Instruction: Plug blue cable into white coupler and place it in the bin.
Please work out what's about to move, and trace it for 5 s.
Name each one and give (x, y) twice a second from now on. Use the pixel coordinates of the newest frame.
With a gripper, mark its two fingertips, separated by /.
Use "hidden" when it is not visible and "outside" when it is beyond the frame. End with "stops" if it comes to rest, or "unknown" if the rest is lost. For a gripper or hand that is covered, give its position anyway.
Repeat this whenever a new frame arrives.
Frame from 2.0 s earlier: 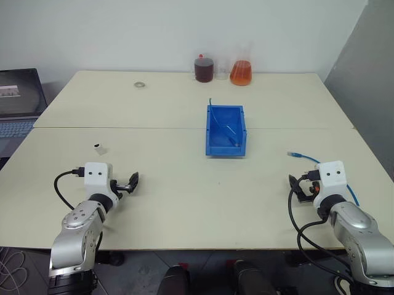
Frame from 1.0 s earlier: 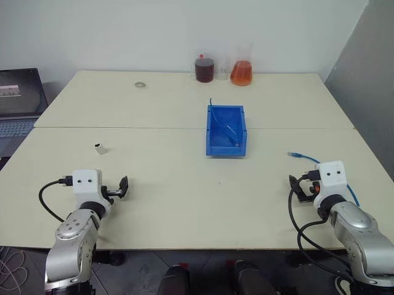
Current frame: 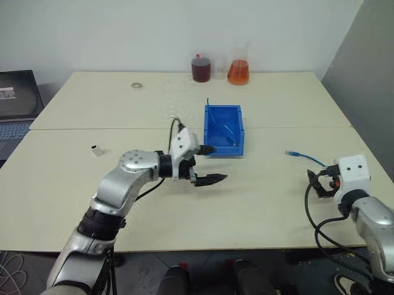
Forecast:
blue ethernet cable: (328, 171) (328, 171) (328, 171) (322, 169) (293, 173) (239, 176) (215, 181) (212, 185) (213, 186) (213, 187) (214, 189)
left gripper: (217, 150)/(227, 176) (238, 155)/(242, 183) (231, 159)/(236, 186) (228, 155)/(235, 182) (203, 170)/(213, 195) (160, 193)/(178, 212) (145, 195)/(168, 208) (148, 185)/(168, 201) (155, 178)/(168, 195) (164, 182)/(172, 193) (174, 185)/(175, 192)
right gripper: (307, 170)/(337, 163) (327, 168)/(348, 156) (316, 175)/(332, 165) (322, 170)/(324, 167) (291, 173)/(293, 171) (238, 176)/(239, 174) (213, 183)/(215, 177) (214, 185)/(219, 171) (224, 178)/(232, 159) (229, 180)/(238, 161) (234, 183)/(244, 164)

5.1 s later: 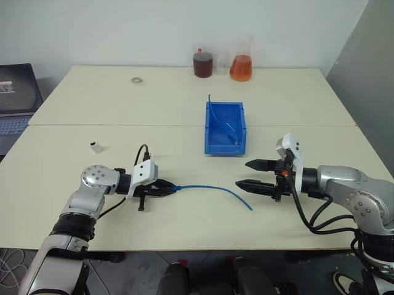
blue ethernet cable: (214, 189) (232, 157) (270, 105) (284, 97) (287, 95) (283, 95) (281, 93) (284, 90) (283, 90) (281, 85) (278, 81)
left gripper: (175, 186)/(176, 191) (191, 165)/(192, 169) (215, 133)/(217, 135) (220, 131)/(221, 134) (222, 132)/(223, 134) (220, 132)/(222, 134) (220, 133)/(221, 135) (220, 132)/(222, 135) (214, 137)/(217, 142) (146, 150)/(165, 153) (83, 159)/(116, 159)
right gripper: (235, 183)/(245, 164) (231, 182)/(241, 164) (230, 162)/(238, 149) (233, 132)/(236, 127) (222, 132)/(223, 129) (222, 131)/(223, 128) (216, 130)/(217, 128) (217, 129)/(219, 127) (215, 130)/(217, 127) (216, 127)/(217, 125) (215, 126)/(217, 123)

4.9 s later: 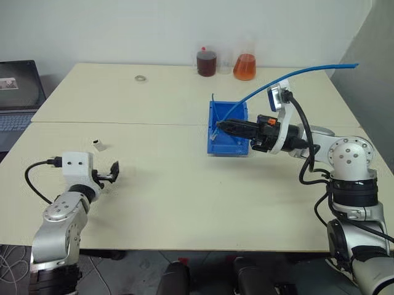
blue ethernet cable: (279, 81) (278, 82) (283, 82) (285, 84) (285, 84) (289, 89) (273, 141) (257, 159) (255, 171) (254, 182) (250, 184)
white coupler: (98, 149) (98, 149) hidden hidden hidden (195, 172) (215, 192) (216, 193) (214, 194) stops
left gripper: (83, 160)/(118, 161) (83, 152)/(114, 150) (86, 148)/(111, 145) (92, 149)/(103, 147) (89, 152)/(98, 150) (192, 169)/(197, 178) (214, 189)/(215, 198) (215, 190)/(217, 198) (212, 191)/(215, 200) stops
right gripper: (216, 125)/(217, 123) (216, 125)/(217, 123) (220, 125)/(221, 123) (222, 126)/(223, 124) (222, 125)/(223, 123) (227, 133)/(228, 130) (225, 171)/(226, 167) (210, 179)/(211, 174) (212, 187)/(213, 182) (211, 190)/(213, 184) (210, 192)/(211, 185)

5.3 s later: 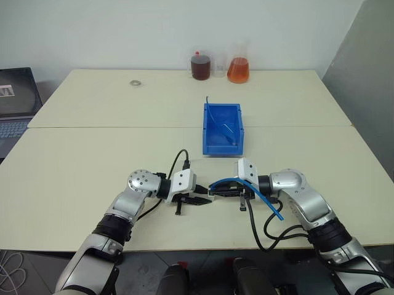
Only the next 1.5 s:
blue ethernet cable: (248, 186) (257, 137) (252, 103) (237, 88)
white coupler: (211, 195) (217, 166) (222, 146) (225, 138)
left gripper: (210, 192)/(212, 202) (196, 176)/(202, 198) (188, 165)/(198, 190) (185, 160)/(201, 181)
right gripper: (209, 192)/(209, 186) (218, 158)/(219, 154) (223, 133)/(224, 130) (222, 120)/(223, 117)

